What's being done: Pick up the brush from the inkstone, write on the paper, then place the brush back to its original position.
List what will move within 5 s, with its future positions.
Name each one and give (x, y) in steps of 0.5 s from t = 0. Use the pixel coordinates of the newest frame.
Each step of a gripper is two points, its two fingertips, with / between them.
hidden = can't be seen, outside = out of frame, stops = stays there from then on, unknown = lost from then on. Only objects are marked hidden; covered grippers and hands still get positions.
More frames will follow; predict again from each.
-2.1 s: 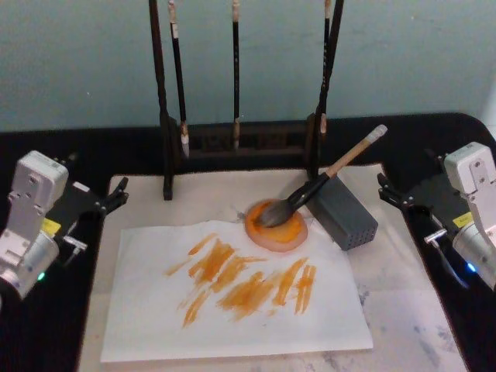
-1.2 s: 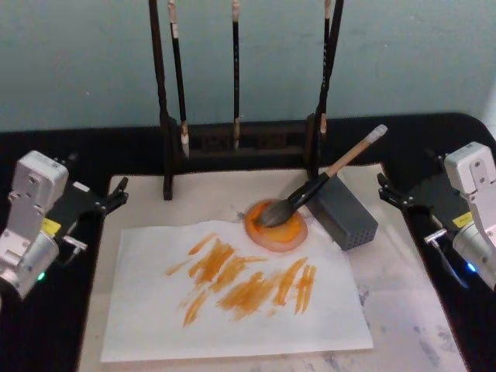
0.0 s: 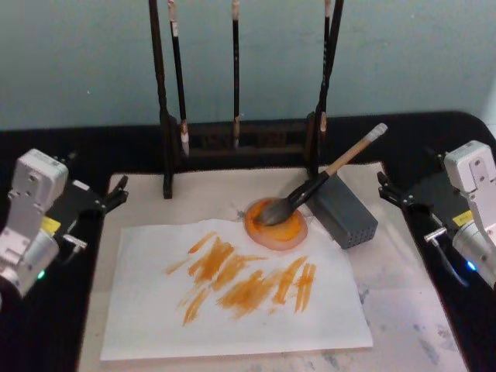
robot's right gripper: (380, 173)/(424, 147) (380, 173)/(424, 147) (380, 172)/(424, 147) (375, 165)/(415, 155) (362, 159)/(393, 168) (361, 142)/(386, 162) (350, 132)/(372, 154) (342, 132)/(363, 153) (340, 133)/(362, 154) (342, 134)/(361, 152) (347, 140)/(356, 148)

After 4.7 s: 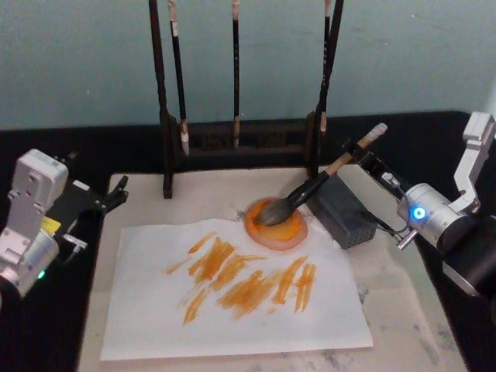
large calligraphy brush: (316, 182) (316, 182) (316, 182) (312, 172) (308, 162) (298, 155) (263, 153) (235, 155) (219, 166) (212, 178) (213, 180)
robot's right gripper: (343, 136)/(358, 150) (350, 142)/(355, 147) (350, 142)/(354, 146) (349, 131)/(353, 134) (344, 114)/(349, 116) (318, 107)/(325, 107) (278, 104)/(285, 102) (245, 106)/(252, 104) (224, 118)/(232, 116) (214, 131)/(222, 127) (210, 136)/(218, 133)

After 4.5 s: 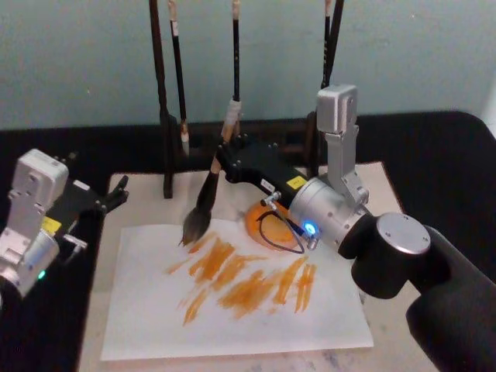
large calligraphy brush: (212, 178) (213, 180) (214, 182) (215, 184) (222, 184) (231, 183) (238, 180) (245, 177) (251, 176) (248, 173) (258, 157)
robot's right gripper: (214, 131)/(222, 127) (210, 136)/(218, 133) (210, 140)/(218, 137) (215, 138)/(223, 134) (222, 139)/(229, 135) (232, 137)/(239, 133) (239, 135)/(247, 131) (245, 134)/(253, 130) (253, 133)/(261, 129) (250, 129)/(258, 125) (256, 113)/(264, 109)

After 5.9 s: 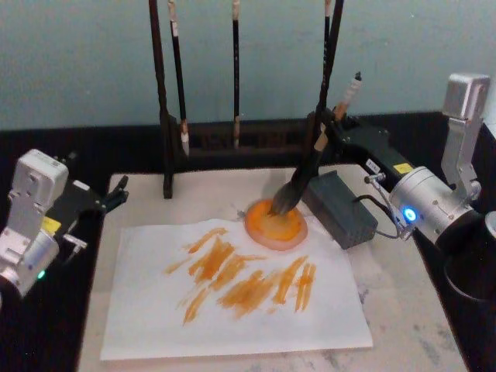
large calligraphy brush: (315, 153) (313, 158) (313, 163) (314, 168) (315, 172) (316, 176) stops
robot's right gripper: (327, 108)/(335, 106) (334, 111)/(340, 112) (334, 122)/(338, 124) (346, 121)/(350, 124) (346, 127)/(350, 131) (344, 134)/(348, 137) (344, 134)/(348, 137) (345, 136)/(349, 139) (345, 135)/(349, 138) (341, 132)/(350, 140) (336, 127)/(355, 144)

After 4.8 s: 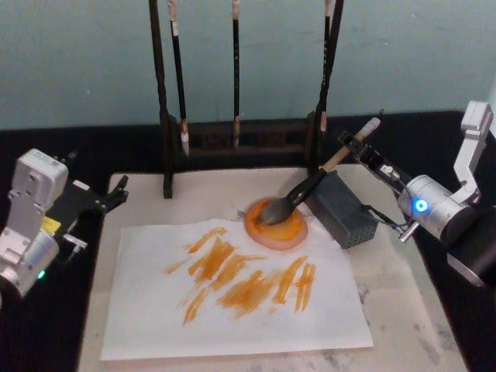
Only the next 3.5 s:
robot's right gripper: (338, 129)/(353, 143) (335, 126)/(356, 146) (341, 134)/(363, 152) (345, 145)/(381, 149) (331, 161)/(377, 147) stops

